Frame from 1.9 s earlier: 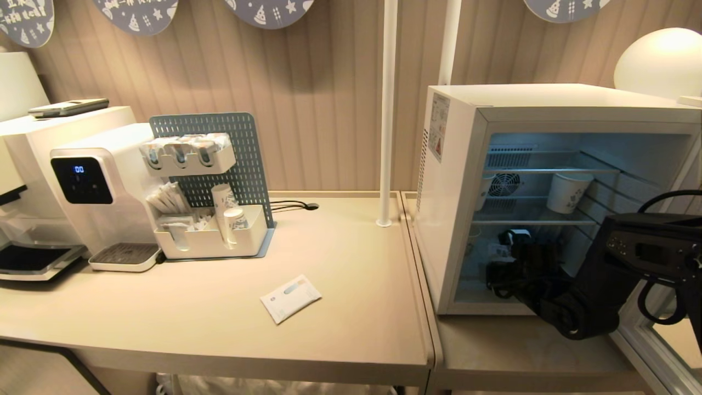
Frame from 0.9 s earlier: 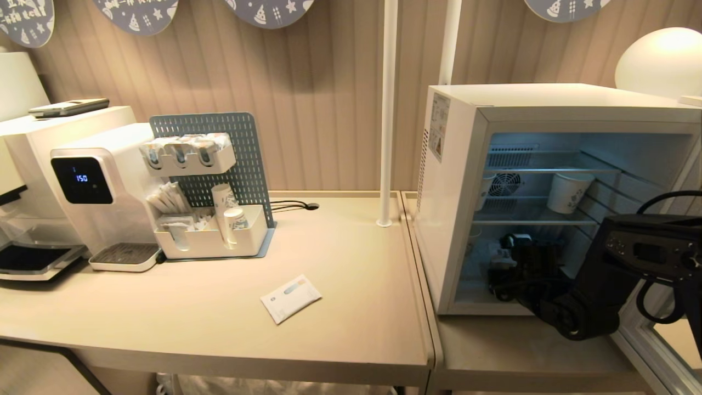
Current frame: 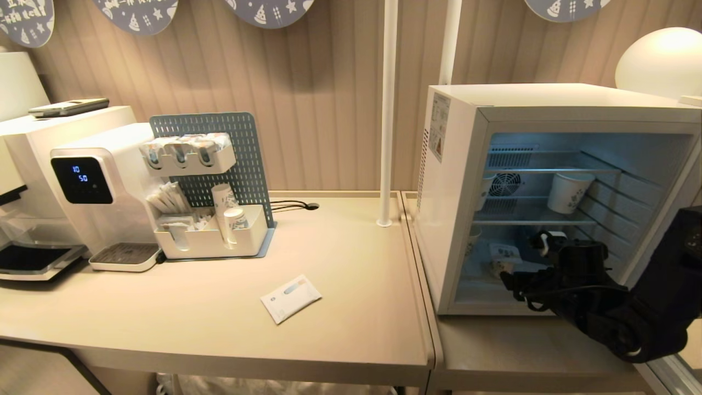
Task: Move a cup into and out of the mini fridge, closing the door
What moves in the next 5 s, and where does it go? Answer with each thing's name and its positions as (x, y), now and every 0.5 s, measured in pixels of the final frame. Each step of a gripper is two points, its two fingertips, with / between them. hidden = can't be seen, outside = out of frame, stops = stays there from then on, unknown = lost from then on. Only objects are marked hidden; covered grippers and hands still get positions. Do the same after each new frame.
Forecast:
small yogurt cup: (503, 262) (503, 262) (503, 262) (503, 262) (503, 260) (498, 254) (481, 234) (469, 225) (444, 222) (410, 222) (387, 223)
mini fridge door with glass window: (673, 294) (673, 294) (673, 294) (673, 294) (673, 293) (670, 285) (658, 256) (647, 245) (622, 237) (583, 233) (555, 230)
robot's right gripper: (500, 274)/(545, 274) (540, 279)/(574, 278) (686, 276)/(688, 276) outside outside outside stops

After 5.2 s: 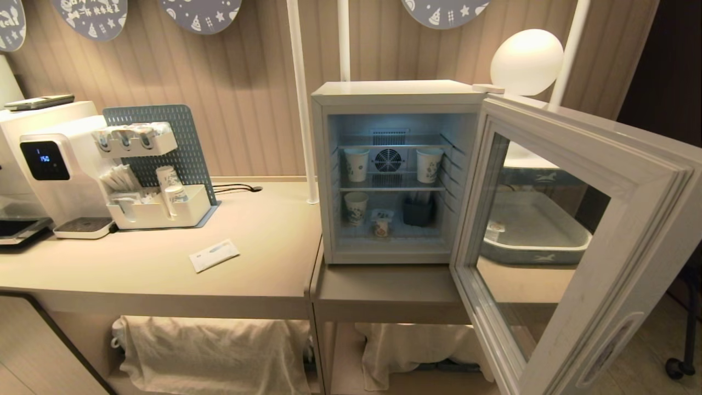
mini fridge door with glass window: (547, 229) (548, 229) (524, 230) (489, 228) (407, 202) (401, 188) stops
robot's right gripper: outside (701, 297)/outside (588, 247)/(588, 248) (502, 207)/(502, 207) (426, 196)/(426, 197) (441, 212)/(442, 212) (600, 190)/(601, 191) outside outside outside outside

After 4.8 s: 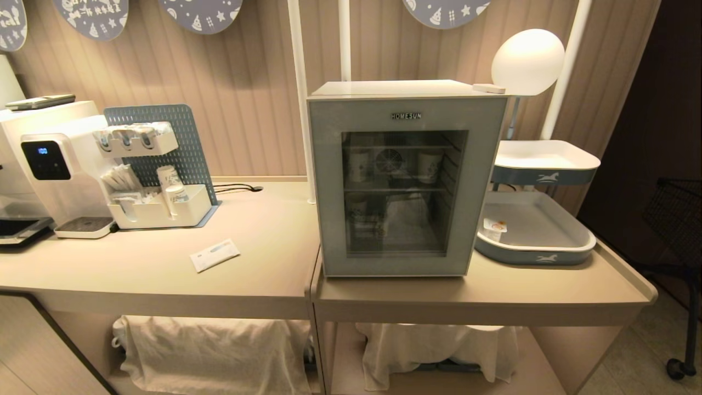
small yogurt cup: (383, 223) (383, 223) (383, 223) (378, 223) (369, 223) (360, 224) (359, 232) stops
mini fridge door with glass window: (401, 188) (401, 188) (401, 188) (395, 188) (383, 188) (371, 189) (370, 197) stops

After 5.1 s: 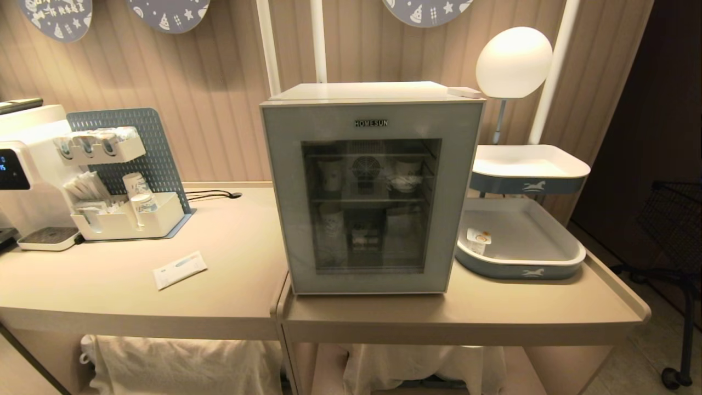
robot's left gripper: outside (106, 207)/(108, 206) (162, 198)/(162, 198) (208, 215)/(208, 216) (229, 223)/(229, 232) (255, 212)/(265, 234) (273, 216)/(284, 235) (276, 216)/(286, 235) (263, 219)/(274, 238) (272, 216)/(289, 234) (282, 222)/(299, 240)

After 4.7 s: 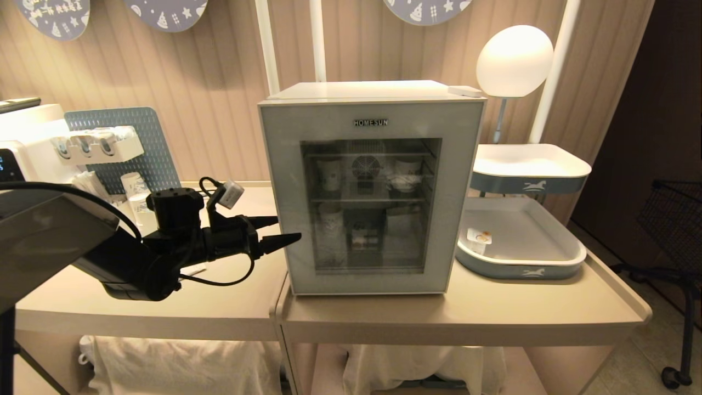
mini fridge door with glass window: (371, 200) (371, 204) (372, 208) (373, 213) (374, 217) (379, 225) (385, 233) (413, 247) (485, 251) (567, 246) (574, 237)
robot's left gripper: (277, 217)/(294, 235) (283, 225)/(299, 243) (284, 233)/(296, 251) (271, 242)/(282, 267) (217, 247)/(227, 258) (244, 250)/(245, 250) (288, 276)/(289, 276) (332, 293)/(332, 294) (443, 319)/(444, 321) (478, 377)/(480, 379) (292, 231)/(294, 231)

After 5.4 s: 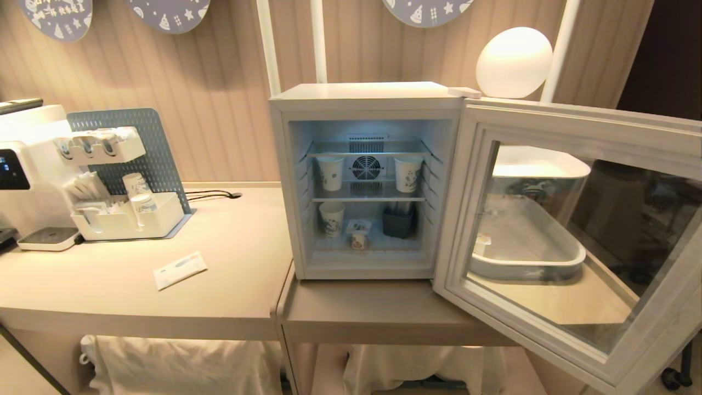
small yogurt cup: (359, 235) (359, 235) (359, 235) (359, 235) (363, 235) (392, 235) (408, 239) (412, 252) stops
mini fridge door with glass window: (576, 233) (576, 233) (576, 233) (576, 233) (580, 233) (610, 234) (626, 239) (636, 252) stops
robot's right gripper: outside outside outside outside outside outside outside outside outside outside (690, 322)/(691, 321)

